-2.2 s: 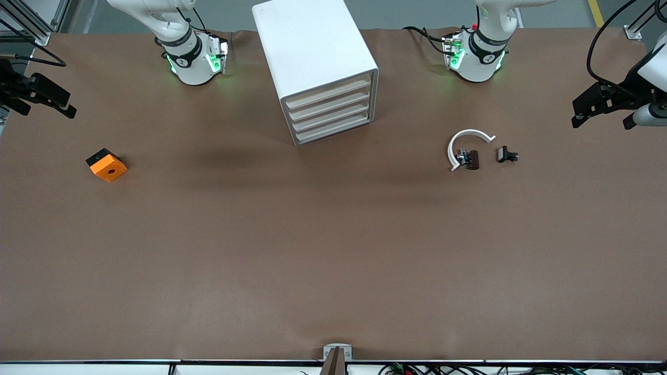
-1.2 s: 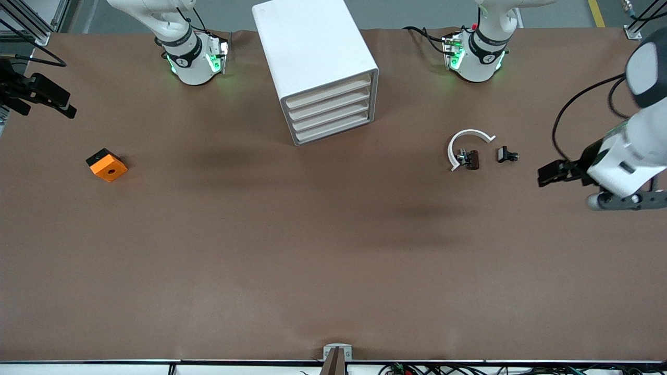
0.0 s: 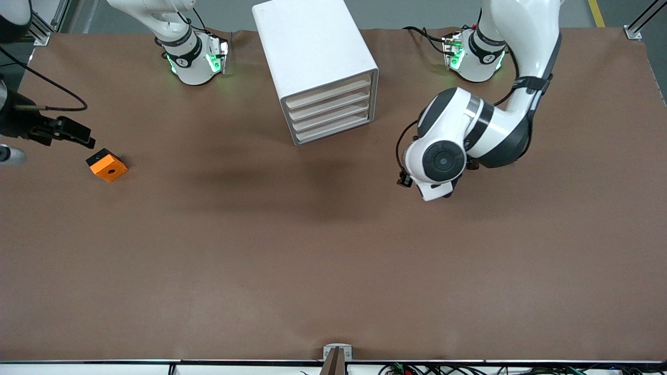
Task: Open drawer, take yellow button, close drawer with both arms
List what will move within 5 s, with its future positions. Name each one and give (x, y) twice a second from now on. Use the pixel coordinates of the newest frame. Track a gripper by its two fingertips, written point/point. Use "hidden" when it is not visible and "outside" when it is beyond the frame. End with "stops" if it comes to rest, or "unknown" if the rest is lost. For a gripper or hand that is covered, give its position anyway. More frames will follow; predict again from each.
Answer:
white top drawer: (322, 67) (322, 67) (322, 67) (322, 67) (322, 67) (325, 75) (328, 84) (332, 93) (335, 100) stops
robot's left gripper: (404, 173)/(416, 143) (369, 145)/(367, 116) (346, 124)/(340, 100) (338, 102)/(335, 87) (336, 91)/(334, 81) (335, 87)/(335, 84) (341, 96)/(341, 94) (349, 111)/(349, 109) (353, 125)/(352, 119) (359, 144)/(355, 125) (376, 165)/(372, 140)
robot's right gripper: (52, 141)/(92, 143) (59, 150)/(98, 153) (59, 152)/(98, 155) (59, 151)/(98, 155) (72, 149)/(108, 157) (106, 144)/(141, 156) (122, 139)/(156, 154) (175, 135)/(206, 153) (226, 130)/(255, 150) (275, 117)/(303, 136) (314, 114)/(339, 132)

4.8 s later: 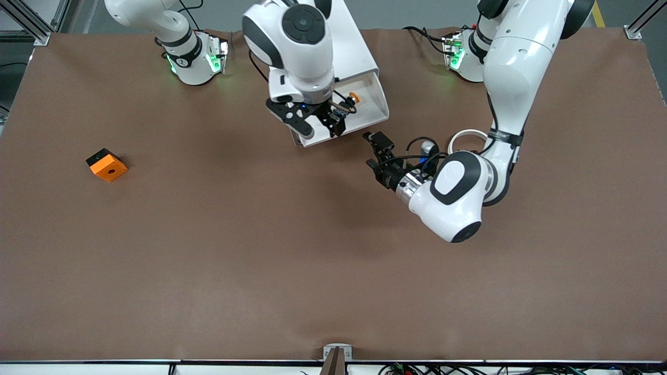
yellow button with black body: (346, 106) (346, 106) (346, 106) (346, 106) (346, 106) (346, 106) (346, 107) (345, 108) (309, 121) (207, 160) (132, 190)
robot's left gripper: (368, 159)/(364, 134) (388, 173)/(385, 147) (403, 186)/(402, 157) (414, 186)/(414, 154) (422, 188)/(430, 155) (423, 189)/(441, 159) (424, 200)/(448, 176) (417, 200)/(446, 183) (409, 201)/(439, 187) (375, 184)/(405, 176) (353, 152)/(381, 146)
robot's right gripper: (306, 115)/(332, 134) (322, 107)/(347, 126) (326, 108)/(350, 126) (327, 108)/(351, 126) (329, 106)/(353, 123) (329, 106)/(353, 123) (336, 113)/(346, 120) (341, 114)/(352, 122) (306, 130)/(319, 137) (190, 177)/(205, 182) (104, 213)/(120, 214)

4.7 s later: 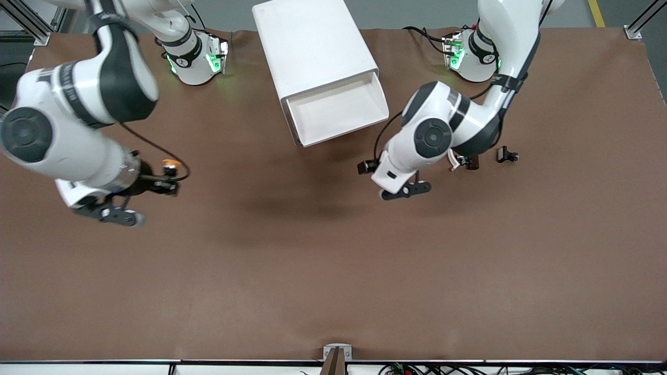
white top drawer: (336, 103) (334, 99) (330, 88) (324, 72) (322, 67) stops
yellow button with black body: (170, 174) (114, 197) (97, 209) (103, 215) (109, 219) (114, 222) (119, 224) stops
robot's left gripper: (365, 170)/(394, 164) (347, 144)/(375, 138) (330, 124)/(358, 116) (319, 108)/(346, 98) (319, 111)/(345, 101) (359, 170)/(386, 155) (433, 205)/(465, 190) (510, 198)/(547, 184) (545, 180)/(585, 169) (557, 137)/(602, 131) (558, 114)/(603, 109)
robot's right gripper: (158, 189)/(174, 193) (90, 218)/(105, 218) (88, 219)/(101, 221) (95, 225)/(107, 227) (100, 229)/(112, 231) (106, 231)/(118, 233) (111, 232)/(123, 233) (110, 232)/(124, 233) (103, 232)/(129, 235) (103, 222)/(132, 227) (87, 196)/(122, 198)

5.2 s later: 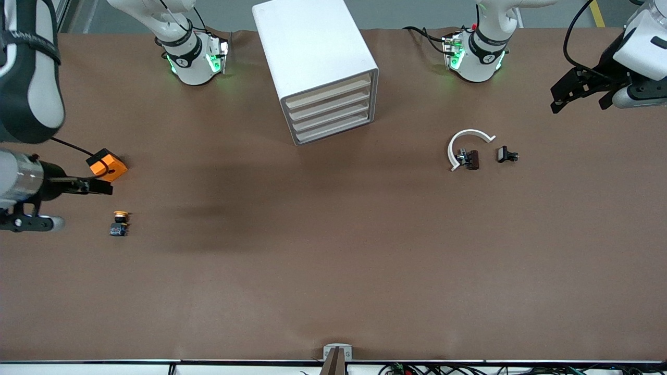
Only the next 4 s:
robot's left gripper: (554, 110)/(599, 106) (544, 102)/(589, 99) (548, 99)/(593, 96) (548, 98)/(594, 95) (551, 98)/(597, 95) (564, 109)/(609, 105) (567, 118)/(613, 114) (565, 124)/(610, 120) (561, 127)/(606, 123)
robot's right gripper: (72, 189)/(110, 190) (46, 174)/(87, 176) (30, 170)/(73, 173) (19, 151)/(64, 154) (15, 137)/(61, 141) (28, 129)/(71, 134) (23, 119)/(65, 123) stops

